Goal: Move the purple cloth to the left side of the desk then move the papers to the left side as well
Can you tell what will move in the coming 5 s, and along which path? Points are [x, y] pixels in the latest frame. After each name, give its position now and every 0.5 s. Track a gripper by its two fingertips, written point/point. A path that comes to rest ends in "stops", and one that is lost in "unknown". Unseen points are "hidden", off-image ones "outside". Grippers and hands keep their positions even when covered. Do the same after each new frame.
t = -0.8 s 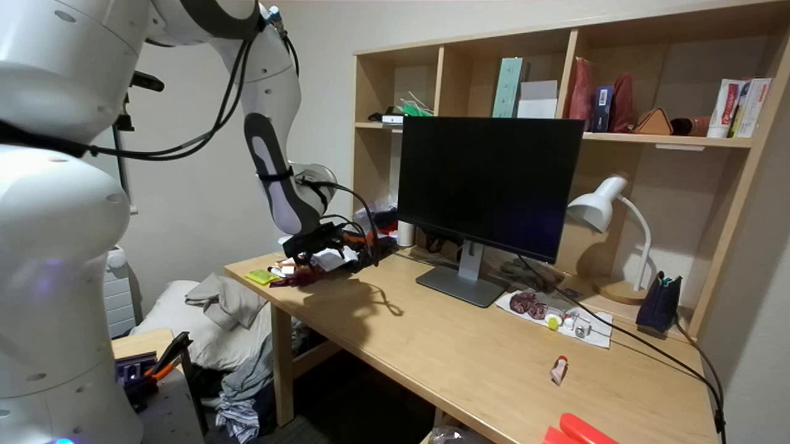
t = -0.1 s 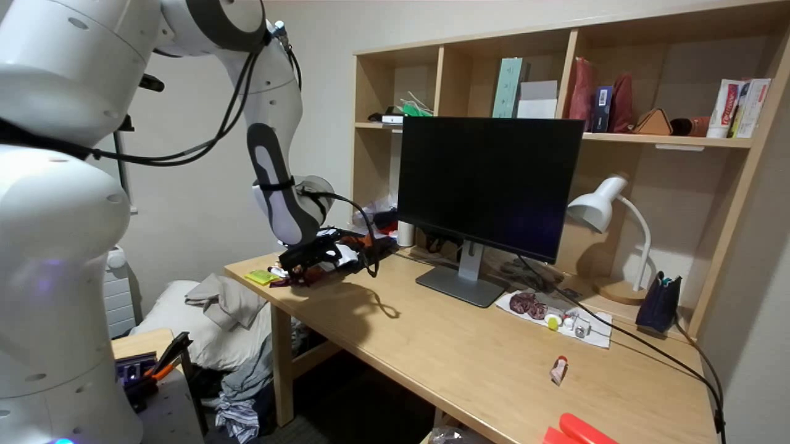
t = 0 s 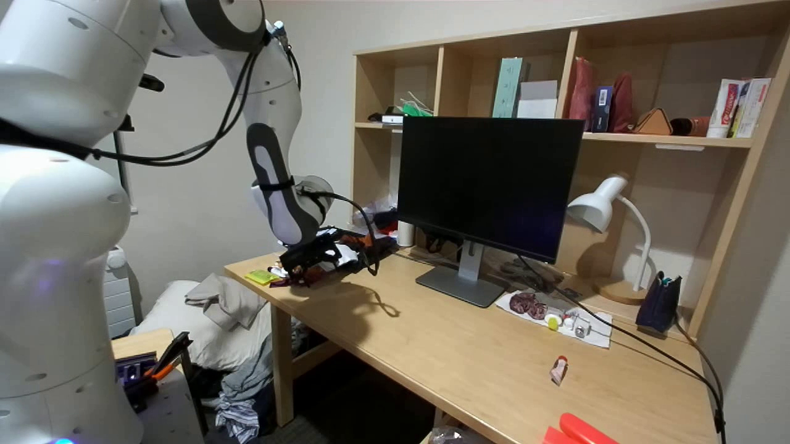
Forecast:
white papers: [328, 258] [329, 256] [328, 255] [326, 251] [324, 246] [323, 241] [323, 239] [325, 240] stops
gripper: [337, 270]/[311, 284] [331, 263]/[310, 283] [340, 246]/[327, 269] [343, 255]/[335, 268] [347, 250]/[346, 252] [352, 227]/[350, 229] [354, 213]/[353, 214] [352, 222]/[350, 224] [348, 237]/[346, 238] [354, 247]/[344, 254] [362, 251]/[342, 264]

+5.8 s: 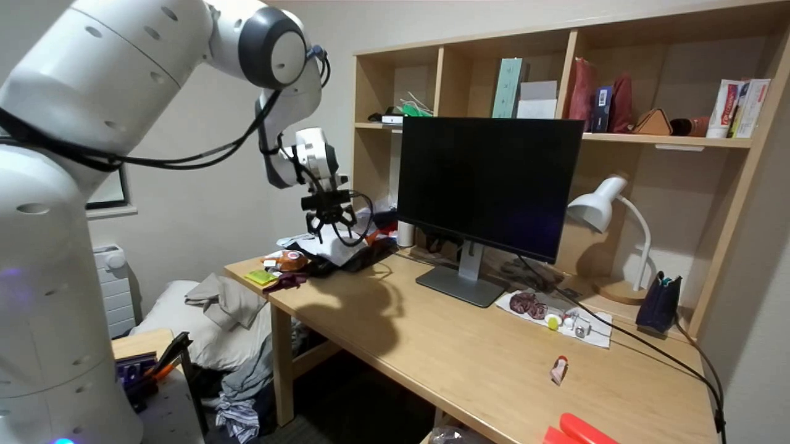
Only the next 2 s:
gripper: [350, 238]/[324, 243] [372, 205]/[343, 207] [382, 206]/[351, 202] [421, 231]/[386, 222] [457, 247]/[418, 237]

